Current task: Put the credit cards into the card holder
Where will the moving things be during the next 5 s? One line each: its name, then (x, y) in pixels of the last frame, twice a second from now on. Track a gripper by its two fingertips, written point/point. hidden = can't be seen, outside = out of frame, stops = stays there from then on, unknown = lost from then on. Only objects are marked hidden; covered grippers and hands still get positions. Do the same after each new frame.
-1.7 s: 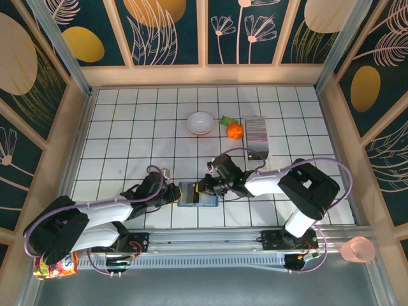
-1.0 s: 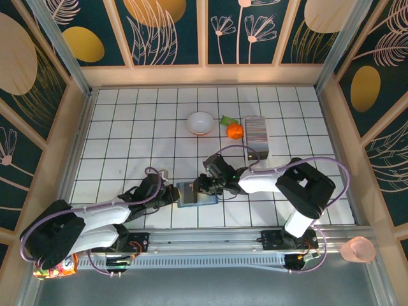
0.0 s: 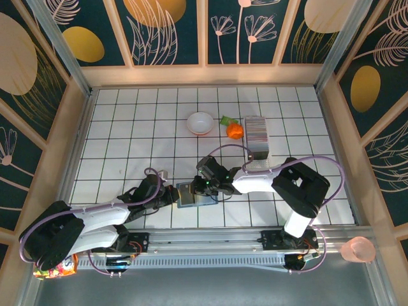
robot's right gripper: (192, 190)/(194, 191) (191, 190)/(193, 190) (194, 187)/(201, 188) (202, 197)/(209, 198) (203, 195)/(212, 196) (200, 195)/(209, 196) (195, 195)/(204, 195) (197, 195)/(207, 196) (195, 195)/(205, 196) (189, 195)/(198, 196) (181, 194)/(190, 195)

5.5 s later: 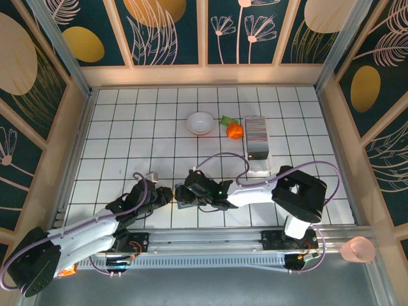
robot's left gripper: (170, 193)/(172, 192) (148, 189)/(151, 187) (139, 177)/(145, 173) (171, 190)/(178, 187) (175, 192)/(183, 190) stops
robot's right gripper: (178, 195)/(186, 196) (166, 192)/(174, 193) (171, 157)/(179, 158) (236, 124)/(251, 111) (258, 158)/(260, 140) (257, 154)/(257, 137) (254, 157)/(253, 141) (256, 151)/(255, 139) (256, 153)/(255, 139) (256, 160)/(255, 138) (256, 163)/(254, 141)

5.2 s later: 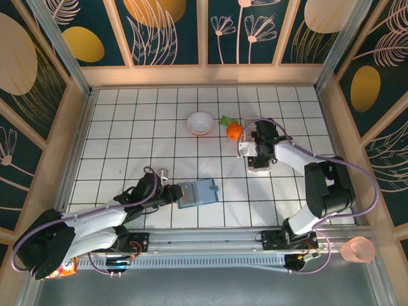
black credit card: (258, 161) (258, 156) (258, 156) (258, 157) (257, 159) (230, 175) (202, 189) (199, 190) stops
robot's right gripper: (256, 161)/(255, 140) (257, 156)/(256, 138) (258, 154)/(257, 144) (258, 152)/(258, 148) (256, 153)/(256, 153) (234, 156)/(234, 156) (203, 188)/(203, 188) stops

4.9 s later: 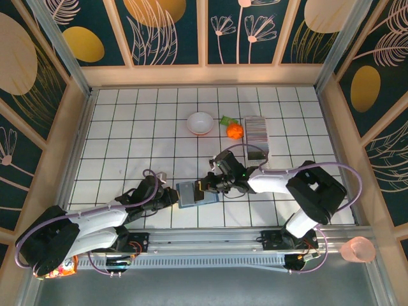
black credit card: (200, 191) (198, 191) (197, 193) (196, 193) (196, 193) (197, 193) (197, 193) (196, 193) (193, 194) (190, 195) (187, 195)
robot's right gripper: (201, 188)/(201, 188) (199, 189)/(199, 189) (198, 190)/(198, 190) (197, 190)/(197, 190) (197, 191)/(197, 191) (197, 191)/(197, 191) (195, 192)/(198, 192) (195, 190)/(202, 191) (190, 193)/(196, 193) (192, 193)/(198, 193) (187, 193)/(193, 193)

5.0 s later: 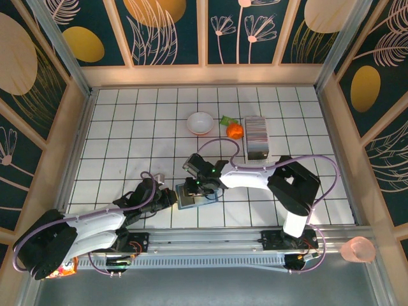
robot's left gripper: (176, 196)/(177, 196) (176, 197)/(177, 196) (176, 197)/(176, 197) (175, 197)/(176, 197) (175, 197)/(176, 197) (171, 196)/(173, 196) (157, 191)/(159, 190) (161, 192)/(168, 189) (175, 193)/(181, 192) stops
robot's right gripper: (188, 193)/(193, 193) (194, 192)/(203, 192) (198, 200)/(208, 199) (197, 197)/(203, 197) (192, 195)/(200, 195) (180, 194)/(188, 193) (164, 189)/(171, 189) (202, 131)/(210, 126) (253, 153)/(259, 132) (258, 160)/(258, 141) (256, 155)/(255, 143)

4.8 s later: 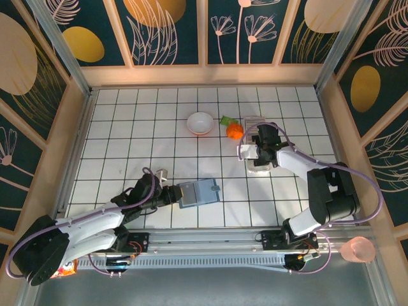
black credit card: (258, 155) (258, 156) (258, 157) (258, 158) (237, 161) (219, 171) (240, 163) hidden hidden hidden hidden
robot's right gripper: (256, 158)/(255, 143) (257, 153)/(256, 146) (257, 150)/(257, 148) (258, 151)/(258, 151) (235, 151)/(235, 151) (217, 184)/(217, 184) (232, 149)/(232, 149) (264, 155)/(264, 155) (259, 155)/(259, 155) (257, 156)/(257, 156) (256, 158)/(255, 151)

